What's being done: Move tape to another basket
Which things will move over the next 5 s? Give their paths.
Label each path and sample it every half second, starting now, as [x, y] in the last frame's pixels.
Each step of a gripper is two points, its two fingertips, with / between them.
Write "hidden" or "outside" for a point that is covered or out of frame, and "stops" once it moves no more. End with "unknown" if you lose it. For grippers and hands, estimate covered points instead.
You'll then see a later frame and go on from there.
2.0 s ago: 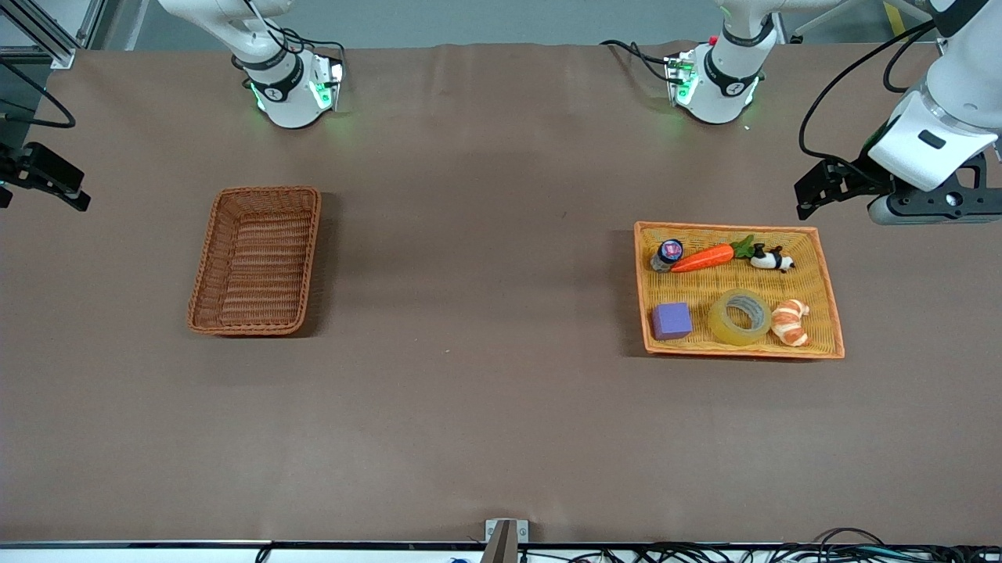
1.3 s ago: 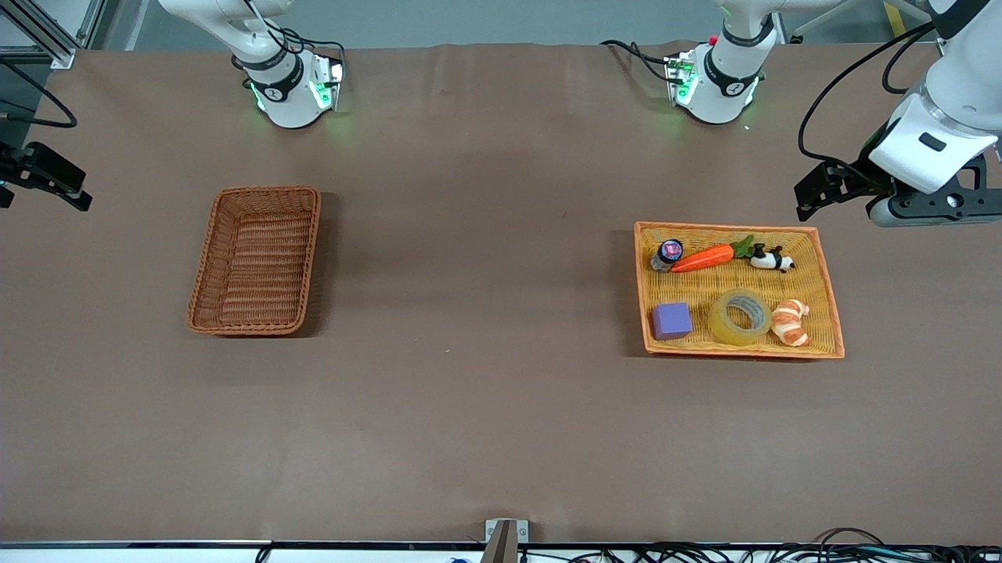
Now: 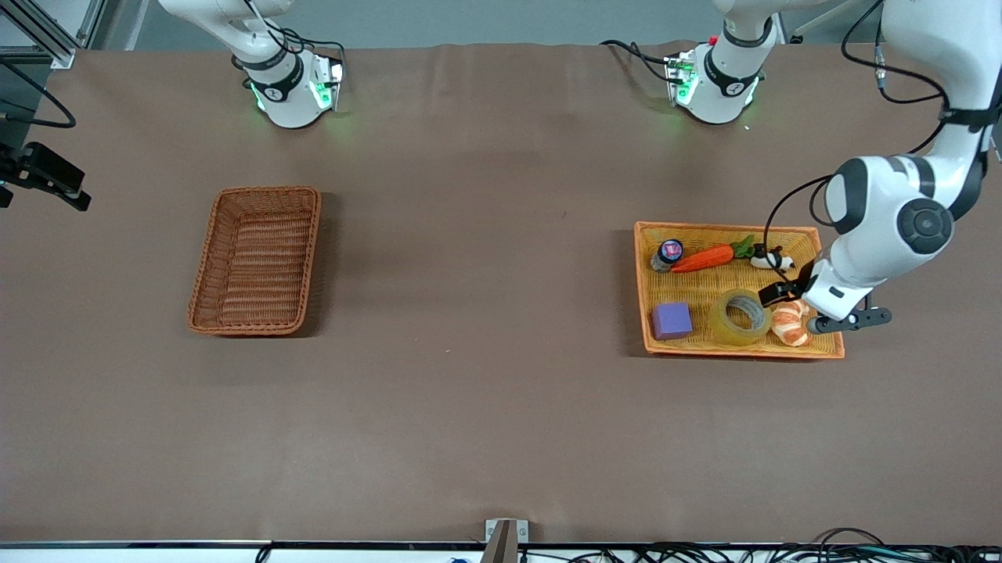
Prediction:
yellow tape roll: [739, 317] [739, 317] [739, 317] [741, 312] [716, 288] [640, 283] [551, 288] [461, 292] [453, 291] stops
robot's left gripper: [765, 303]/[808, 297] [744, 311]/[781, 305] [738, 309]/[771, 305] [753, 314]/[762, 313] [747, 286]/[759, 286] [626, 285]/[637, 287] [523, 296]/[533, 297] [473, 295]/[482, 297] [452, 287]/[480, 293] [489, 288]/[536, 290] [591, 283]/[644, 277]
robot's right gripper: [12, 201]/[85, 205] [12, 201]/[85, 205] [13, 202]/[86, 205] [14, 202]/[87, 205] [13, 202]/[85, 205] [12, 202]/[84, 205] [35, 217]/[103, 221] [32, 217]/[100, 221] [97, 227]/[163, 223] [252, 286]/[305, 280] [383, 298]/[427, 297]

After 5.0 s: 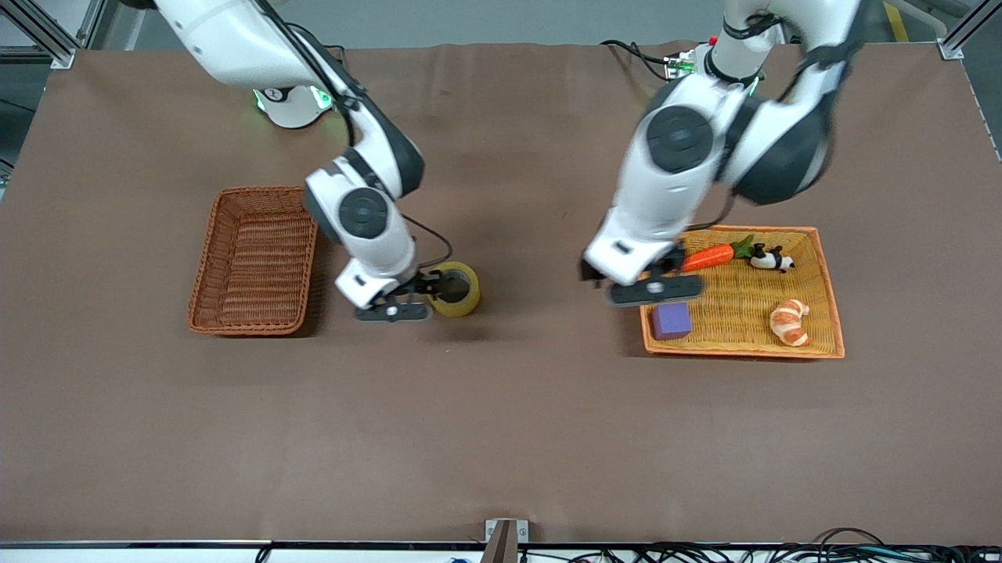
yellow tape roll: [453, 289] [453, 289] [452, 290] [439, 304] [379, 305] [305, 295] [268, 278] [255, 266] stops
robot's left gripper: [602, 282]/[656, 276] [707, 259]/[765, 257] [797, 244]/[857, 242] [850, 215]/[914, 218] [843, 219]/[907, 224] [828, 229]/[892, 230] [826, 230]/[890, 231] [832, 231]/[896, 231] [860, 231]/[925, 231] stops
robot's right gripper: [390, 298]/[434, 296] [410, 301]/[451, 297] [419, 301]/[447, 297] [420, 305]/[430, 304] [346, 307]/[358, 307] [259, 297]/[272, 296] [216, 282]/[227, 281] [226, 268]/[237, 267] [218, 271]/[244, 268] [149, 286]/[202, 282] [73, 251]/[136, 249]

